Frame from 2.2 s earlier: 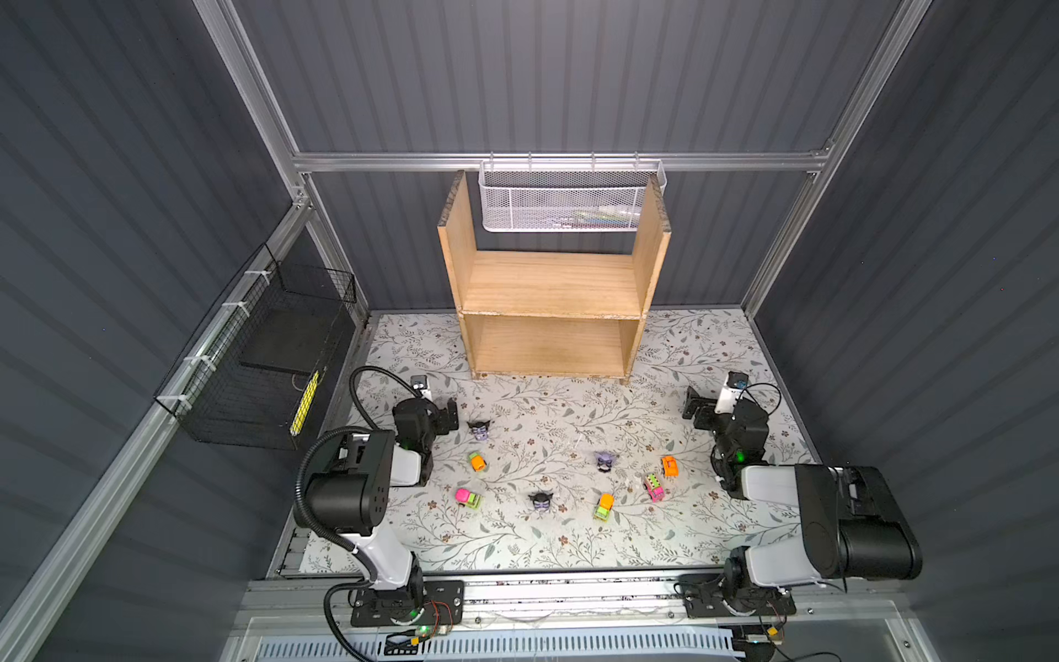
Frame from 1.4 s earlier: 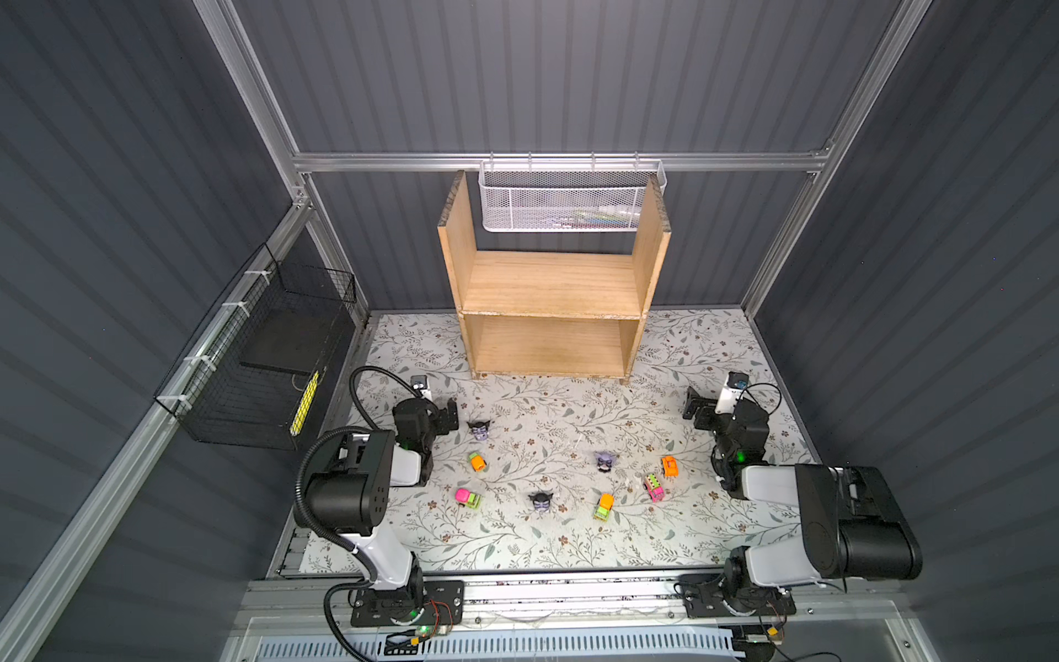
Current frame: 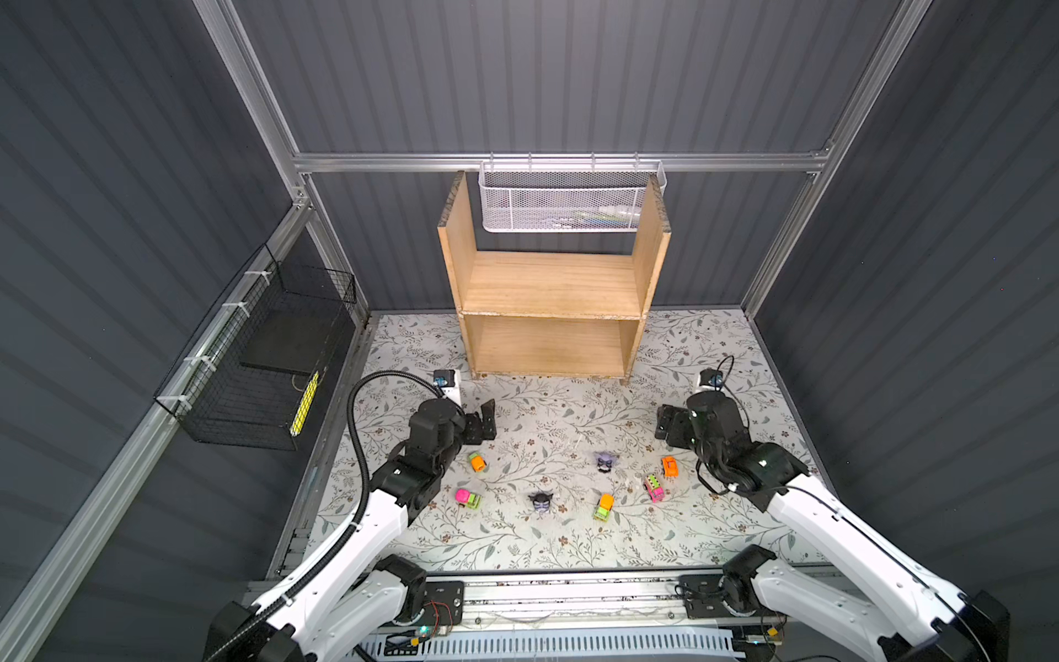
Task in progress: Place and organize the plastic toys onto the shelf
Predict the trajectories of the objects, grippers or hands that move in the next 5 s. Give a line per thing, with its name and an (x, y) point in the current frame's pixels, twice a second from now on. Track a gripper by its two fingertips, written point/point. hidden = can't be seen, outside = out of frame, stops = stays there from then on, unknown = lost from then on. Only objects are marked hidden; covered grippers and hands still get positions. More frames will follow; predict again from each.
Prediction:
robot's left gripper: (449, 402)/(492, 401) (433, 456)/(472, 444) (453, 476)/(488, 467) (462, 471)/(488, 465) (461, 465)/(485, 457) (465, 469)/(486, 462) (464, 469)/(484, 463) (458, 473)/(482, 465) (464, 469)/(496, 462) (464, 443)/(497, 438) (460, 438)/(494, 433)
robot's right gripper: (658, 410)/(699, 417) (652, 428)/(693, 435) (640, 425)/(680, 429) stops

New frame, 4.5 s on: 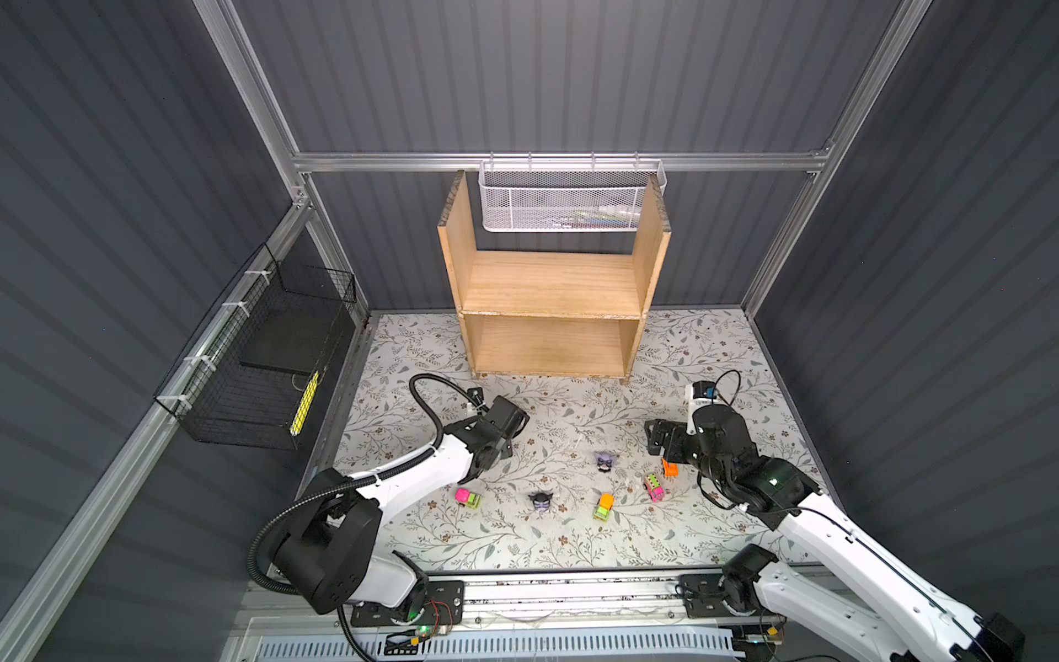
robot's left gripper: (464, 443)/(497, 438) (460, 438)/(494, 433) (466, 430)/(498, 425) (461, 430)/(492, 424) (465, 430)/(488, 425) (467, 429)/(483, 426) (469, 428)/(484, 425) (469, 417)/(485, 415) (486, 383)/(501, 382) (487, 362)/(502, 361) (488, 355)/(502, 353)

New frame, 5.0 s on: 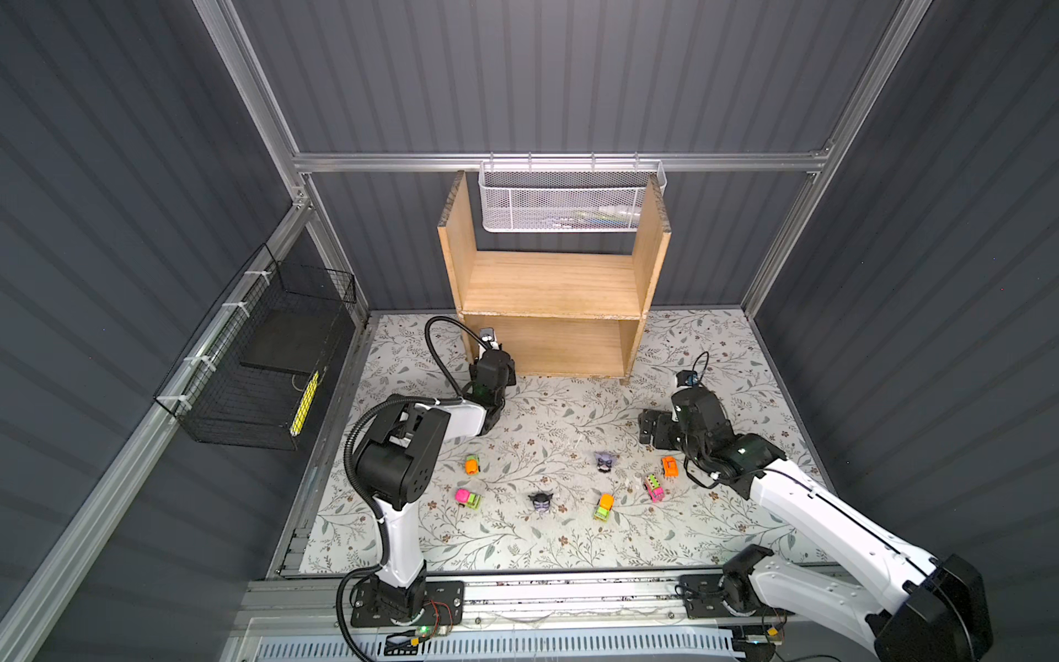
robot's left gripper: (488, 355)/(502, 353) (491, 351)/(506, 349) (493, 350)/(507, 349) (490, 360)/(506, 360) (493, 300)/(511, 299) (498, 285)/(515, 284) (488, 282)/(504, 281) stops

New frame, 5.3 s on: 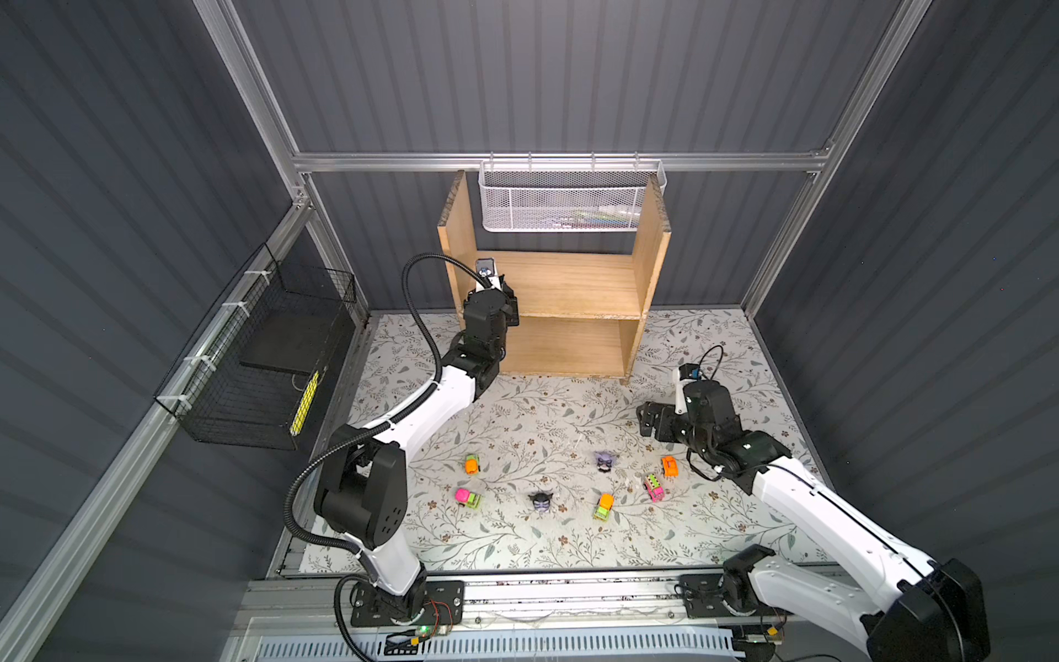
robot's left gripper: (484, 285)/(504, 284) (480, 284)/(509, 282) (477, 284)/(511, 282) (471, 281)/(507, 280) (463, 277)/(500, 275) (438, 290)/(481, 285) (451, 400)/(490, 397) (469, 458)/(504, 459) (465, 457)/(511, 460) (420, 446)/(462, 433) (423, 439)/(464, 425)
robot's right gripper: (637, 410)/(677, 414) (638, 410)/(677, 414) (636, 411)/(676, 414) (634, 412)/(673, 415) (634, 411)/(673, 414) (634, 406)/(673, 407) (617, 430)/(657, 424) (623, 445)/(666, 439) (616, 473)/(652, 466) (569, 505)/(605, 493) (533, 518)/(567, 505)

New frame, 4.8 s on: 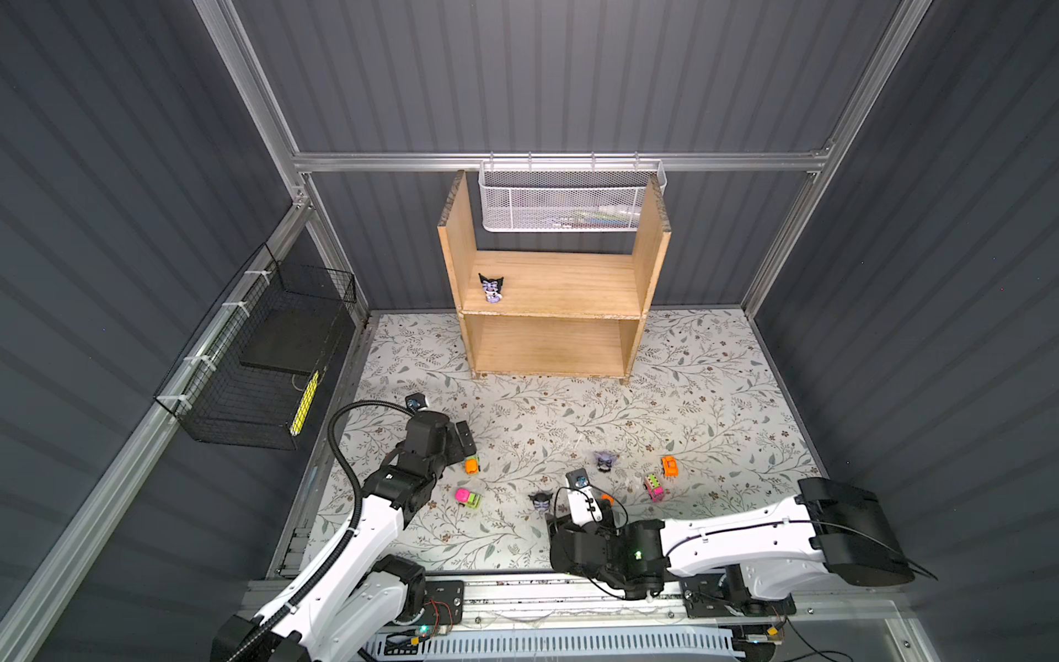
black-eared purple figurine: (541, 500) (541, 500) hidden hidden hidden hidden hidden hidden hidden (525, 290) (525, 288)
robot's left gripper: (424, 441)/(466, 428) (421, 440)/(463, 425) (423, 434)/(464, 419) (426, 435)/(467, 421) (427, 434)/(467, 420) (428, 436)/(469, 422) (435, 434)/(476, 423) (454, 426)/(493, 420) stops
robot's right gripper: (546, 516)/(582, 503) (525, 517)/(557, 505) (525, 513)/(552, 503) (527, 502)/(549, 495) (529, 499)/(543, 495) (531, 452)/(546, 448) (542, 360)/(558, 356) (527, 316)/(541, 312) (519, 287)/(533, 283) stops

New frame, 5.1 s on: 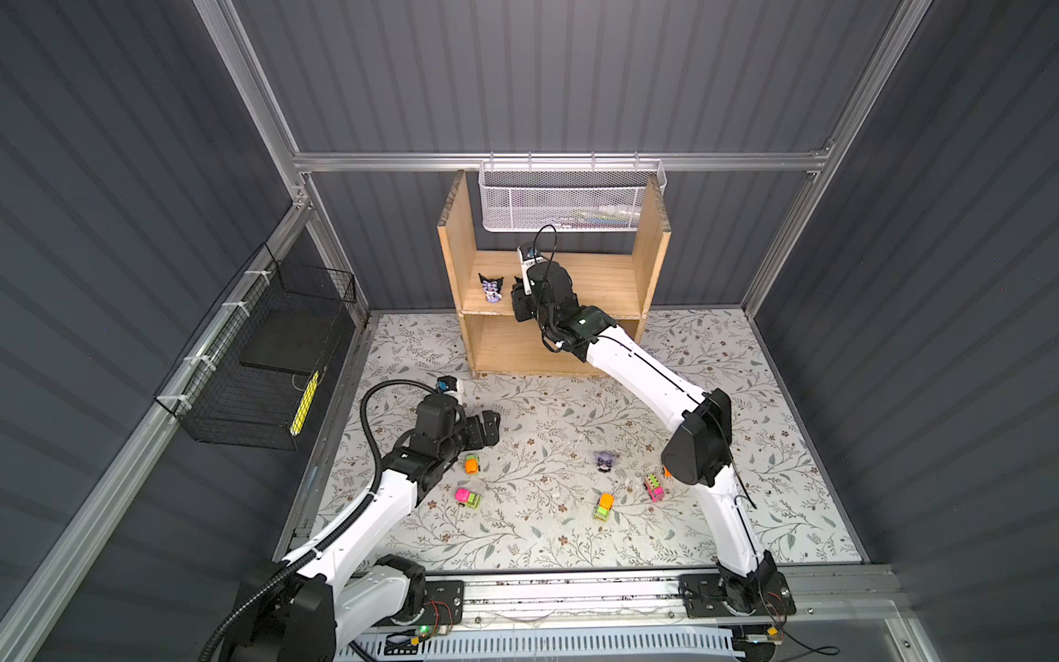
robot's left gripper: (461, 422)/(499, 417) (461, 422)/(499, 417) (461, 421)/(498, 416) (461, 421)/(499, 415) (461, 420)/(499, 415) (461, 419)/(499, 414) (459, 417)/(497, 412) (467, 425)/(506, 423) (508, 464)/(550, 476) (514, 460)/(557, 473) (503, 451)/(546, 461)
robot's right gripper: (513, 287)/(527, 284) (511, 287)/(527, 283) (508, 291)/(531, 284) (505, 291)/(536, 282) (504, 293)/(540, 283) (507, 295)/(546, 285) (517, 301)/(560, 289) (567, 397)/(613, 383) (620, 464)/(660, 459) (626, 477)/(666, 475) (623, 471)/(663, 470)

